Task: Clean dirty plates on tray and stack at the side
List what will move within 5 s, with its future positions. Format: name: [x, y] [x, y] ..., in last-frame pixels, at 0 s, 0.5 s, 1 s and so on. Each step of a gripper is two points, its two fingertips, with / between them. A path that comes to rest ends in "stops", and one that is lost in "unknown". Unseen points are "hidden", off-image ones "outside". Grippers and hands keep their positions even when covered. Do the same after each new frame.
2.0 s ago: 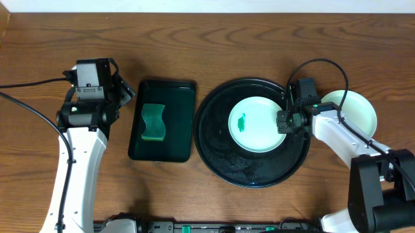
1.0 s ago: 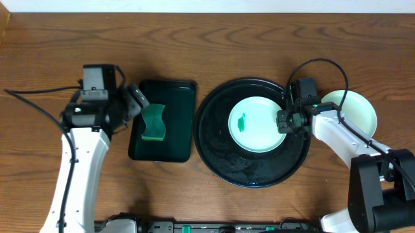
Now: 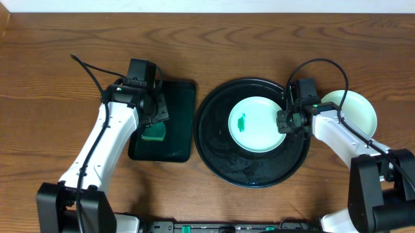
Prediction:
robot's left gripper: [147, 116]/[164, 112] [146, 116]/[164, 112] [149, 118]/[164, 115] [143, 121]/[157, 118] [143, 121]/[157, 118] [144, 125]/[158, 121] [144, 127]/[158, 123] [141, 121]/[157, 117] [146, 122]/[160, 118] stops

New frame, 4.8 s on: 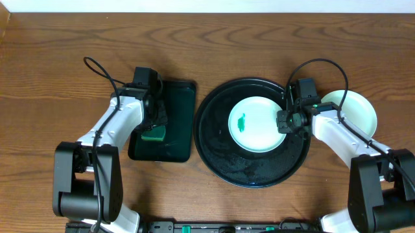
green sponge: [154, 122] [152, 119] [151, 116] [149, 109] [156, 110] [167, 118] [169, 123] stops
robot's left gripper: [146, 123]/[161, 119] [150, 125]/[158, 123] [150, 120]/[152, 120] [145, 106]/[148, 106] [155, 108]/[158, 108] [165, 118]/[167, 118] [167, 123]/[170, 123] stops

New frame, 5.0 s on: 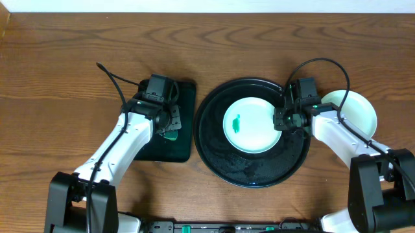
green sponge: [169, 122] [170, 121] [170, 119] [172, 116] [179, 105] [188, 98] [207, 107] [226, 116] [226, 119] stops
pale plate with green smear: [252, 125] [250, 125] [249, 125] [247, 125] [244, 125] [242, 126] stops
robot's left gripper: [168, 122]/[170, 121] [168, 122]/[170, 121] [168, 121]/[170, 121] [168, 118]/[171, 118] [152, 99]/[155, 98] [192, 95]/[194, 95] [224, 110]/[226, 110] [224, 114]/[226, 114] [223, 119]/[225, 119] stops
robot's right gripper: [277, 120]/[281, 120] [277, 121]/[277, 121] [273, 121]/[275, 121] [275, 121]/[275, 121] [273, 121]/[273, 121] [269, 123]/[269, 123] stops

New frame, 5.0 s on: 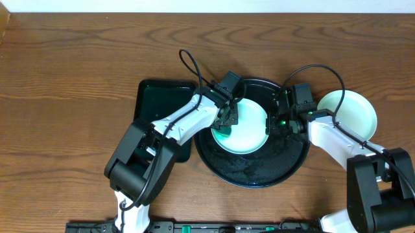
green sponge: [226, 120] [226, 120] [228, 120] [231, 122] [237, 118] [235, 114] [232, 118] [232, 119] [239, 120] stops
robot's left gripper: [223, 120]/[225, 119] [223, 120]/[225, 120] [225, 121]/[227, 121] [229, 122]/[231, 122] [243, 122]/[245, 122] [230, 107]/[232, 107] [227, 118]/[229, 118] [228, 119]/[231, 119] [241, 119]/[243, 119] [250, 114]/[252, 114] [234, 114]/[237, 115]

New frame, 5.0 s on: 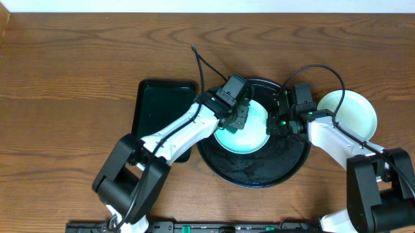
green sponge: [237, 117] [230, 116] [230, 116] [236, 118] [236, 117] [233, 114] [235, 116] [243, 123] [246, 125] [239, 122] [235, 121]
robot's left gripper: [234, 114]/[237, 115] [226, 114]/[228, 115] [229, 116]/[231, 117] [241, 121]/[243, 121] [240, 107]/[242, 108] [230, 109]/[232, 110] [232, 113]/[234, 114] [245, 125]/[247, 125] [255, 122]/[256, 123] [236, 117]/[238, 117] [229, 125]/[232, 125]

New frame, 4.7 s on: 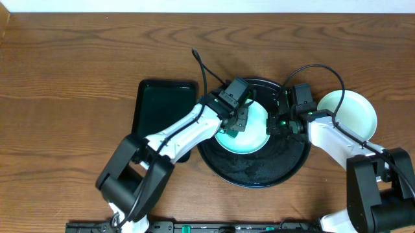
green sponge: [236, 120] [235, 122] [234, 124] [234, 125] [234, 126] [234, 126] [234, 126] [233, 126] [244, 127] [235, 120] [232, 124]
robot's left gripper: [233, 120]/[235, 120] [224, 126]/[236, 126] [225, 121]/[238, 120] [225, 122]/[236, 122] [224, 122]/[235, 123] [230, 125]/[231, 125] [230, 126]/[231, 126] [233, 128]/[234, 128] [245, 128]/[246, 128] [230, 118]/[231, 118] [227, 122]/[228, 122]

